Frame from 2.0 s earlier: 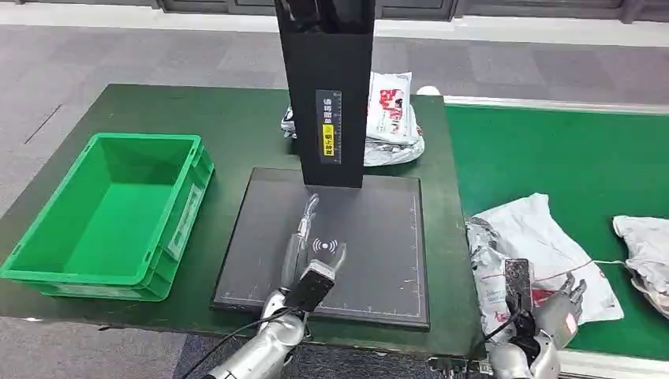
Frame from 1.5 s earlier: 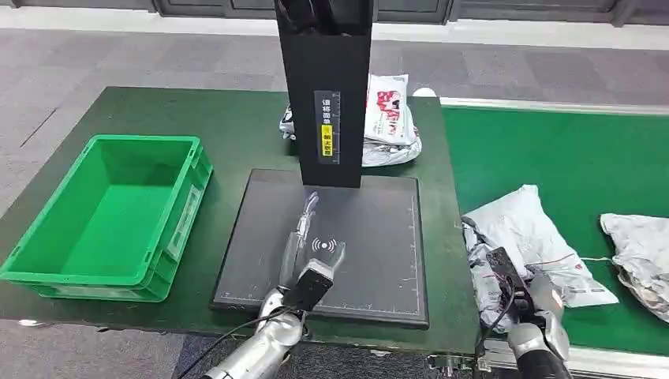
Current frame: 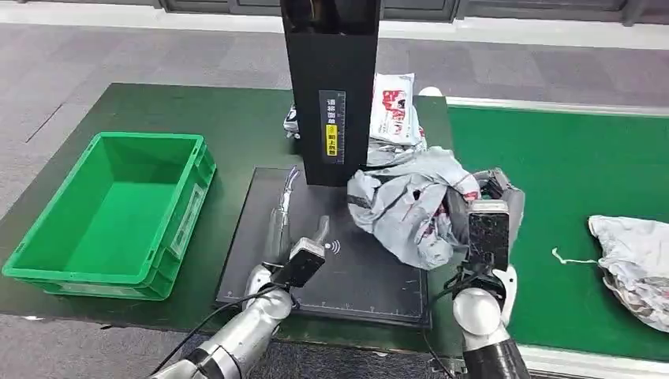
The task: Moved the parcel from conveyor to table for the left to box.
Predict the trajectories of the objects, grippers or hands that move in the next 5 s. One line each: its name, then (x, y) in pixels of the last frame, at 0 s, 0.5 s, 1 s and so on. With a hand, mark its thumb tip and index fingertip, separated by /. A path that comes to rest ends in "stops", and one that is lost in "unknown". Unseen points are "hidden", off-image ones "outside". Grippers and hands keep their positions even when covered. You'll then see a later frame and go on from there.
small white parcel bag with red print: (416, 205) (380, 209) (344, 214) (336, 215) (342, 216) (355, 225) (361, 230) (354, 188) (308, 139) (153, 118) (107, 155)
large white parcel bag with string: (640, 269) (637, 270) (633, 270) (630, 271) (627, 271) (623, 272) (620, 272) (617, 272) (613, 272) (608, 272) (604, 273)
left robot hand: (325, 217)/(295, 168) (328, 217)/(303, 166) (332, 218)/(310, 164) (333, 215)/(311, 159) (338, 212)/(317, 157) (353, 229)/(351, 191) (361, 242)/(366, 216) (335, 200)/(327, 168) (275, 152)/(257, 114) (138, 130)/(100, 101) (106, 154)/(68, 128)
right robot hand: (452, 192)/(476, 176) (401, 197)/(423, 180) (350, 203)/(371, 183) (346, 199)/(371, 170) (403, 182)/(427, 149) (461, 168)/(476, 140) (468, 171)/(480, 144) (466, 181)/(475, 160) (463, 192)/(469, 173) (469, 211)/(477, 194) (476, 224)/(483, 208)

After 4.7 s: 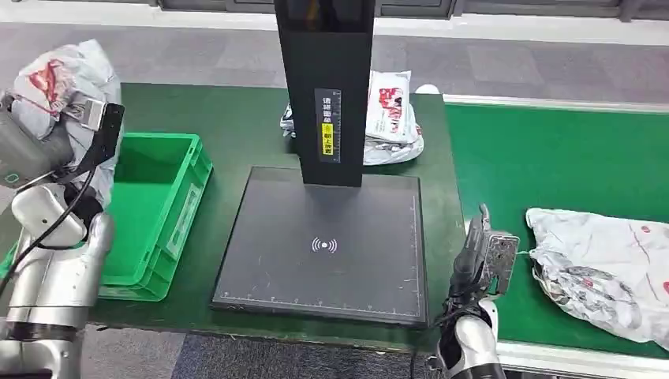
small white parcel bag with red print: (69, 113) (132, 183) (145, 198) stops
large white parcel bag with string: (606, 272) (603, 273) (599, 274) (595, 275) (591, 275) (585, 276) (582, 276) (578, 275) (565, 253) (561, 218) (397, 183)
left robot hand: (65, 124)/(15, 101) (133, 174)/(103, 146) (155, 179)/(130, 148) (165, 174)/(140, 139) (176, 168)/(151, 130) (282, 198)/(268, 153) (329, 219)/(310, 173) (332, 226)/(314, 180) (320, 222)/(296, 176) (309, 213)/(281, 165) (309, 188)/(278, 141)
right robot hand: (474, 222)/(483, 205) (477, 225)/(484, 210) (481, 224)/(488, 209) (485, 222)/(493, 205) (489, 220)/(499, 202) (512, 235)/(558, 221) (512, 257)/(572, 248) (505, 274)/(539, 272) (515, 252)/(548, 247) (522, 205)/(556, 213) (373, 173)/(400, 153)

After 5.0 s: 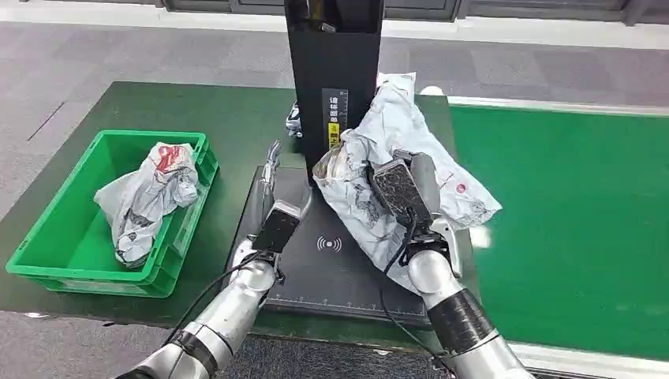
large white parcel bag with string: (397, 183) (373, 238) (376, 243) (392, 244) (402, 252) (398, 252) (393, 251) (378, 247) (306, 126) (193, 170) (80, 214)
flat white parcel bag: hidden hidden (667, 223) (666, 228) (665, 246) (663, 256) (661, 266) (660, 268) (657, 271) (655, 274) (653, 276)
left robot hand: (309, 188)/(278, 141) (307, 185)/(274, 138) (303, 183)/(268, 136) (325, 196)/(284, 142) (340, 219)/(323, 161) (355, 252)/(353, 208) (370, 285)/(384, 255) (352, 275)/(358, 245) (256, 176)/(255, 136) (191, 197)/(180, 167) (126, 218)/(105, 197)
right robot hand: (373, 173)/(400, 153) (326, 218)/(346, 206) (332, 225)/(350, 213) (376, 204)/(406, 174) (417, 192)/(431, 171) (459, 191)/(476, 167) (502, 191)/(522, 163) (504, 191)/(521, 163) (507, 185)/(525, 158) (503, 195)/(517, 170) (499, 204)/(510, 182)

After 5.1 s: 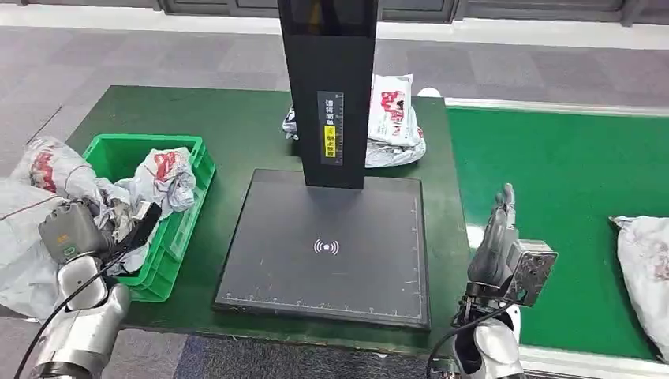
large white parcel bag with string: (57, 223) (81, 206) (104, 190) (114, 185) (120, 181) (150, 155) (191, 133) (199, 134) (211, 146) (199, 143) (173, 152)
flat white parcel bag: (652, 276) (649, 279) (646, 281) (643, 282) (639, 283) (633, 283) (628, 283) (623, 283) (615, 283) (608, 283) (602, 283)
left robot hand: (113, 222)/(90, 203) (116, 203)/(80, 180) (120, 184)/(71, 157) (112, 176)/(64, 147) (115, 179)/(69, 143) (176, 192)/(107, 124) (190, 185)/(121, 106) (191, 184)/(116, 101) (193, 173)/(124, 96) (138, 153)/(61, 84) (76, 149)/(9, 99)

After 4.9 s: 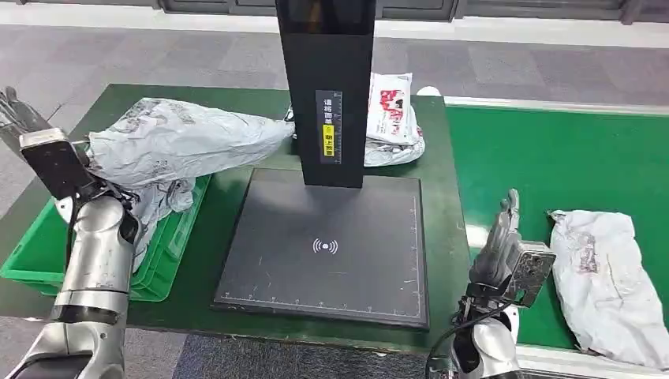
large white parcel bag with string: (180, 141) (148, 194) (151, 214) (163, 226) (174, 237) (179, 247) (185, 256) (190, 262) (190, 235) (179, 115) (158, 77)
flat white parcel bag: (603, 283) (599, 282) (593, 282) (586, 282) (579, 282) (570, 281) (562, 280) (554, 280) (546, 279) (537, 277) (531, 276)
left robot hand: (82, 148)/(10, 88) (55, 154)/(2, 146) (59, 154)/(5, 142) (70, 153)/(11, 124) (87, 157)/(29, 114) (128, 177)/(96, 141) (168, 196)/(163, 167) (190, 200)/(200, 175) (172, 143)/(181, 122) (117, 15)/(128, 2) outside
right robot hand: (502, 211)/(513, 191) (503, 219)/(514, 198) (502, 219)/(512, 196) (499, 216)/(509, 192) (495, 215)/(506, 190) (488, 223)/(498, 195) (481, 231)/(491, 200) (477, 235)/(488, 203) (479, 228)/(489, 196) (474, 211)/(483, 181) (470, 212)/(480, 182)

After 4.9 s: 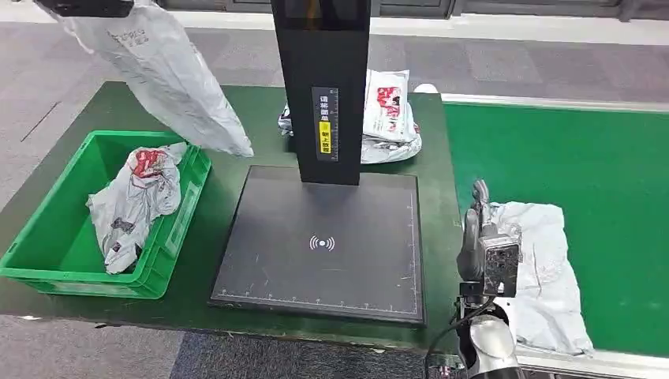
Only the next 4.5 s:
large white parcel bag with string: (162, 73) (141, 92) (124, 109) (110, 131) (114, 157) (110, 173) (100, 173) (107, 175) (111, 176) (113, 179)
flat white parcel bag: (532, 276) (527, 276) (520, 276) (514, 275) (509, 273) stops
left robot hand: outside outside (4, 31)/(13, 4) (21, 74)/(34, 32) (62, 153)/(71, 108) (21, 211)/(40, 158) outside (29, 232)/(47, 181) (54, 260)/(70, 215) (90, 291)/(105, 248)
right robot hand: (470, 211)/(480, 181) (469, 213)/(480, 183) (473, 221)/(484, 191) (478, 227)/(490, 197) (486, 231)/(497, 201) (488, 231)/(500, 200) (487, 229)/(499, 199) (494, 235)/(506, 205) (499, 238)/(511, 208) (502, 240)/(515, 209)

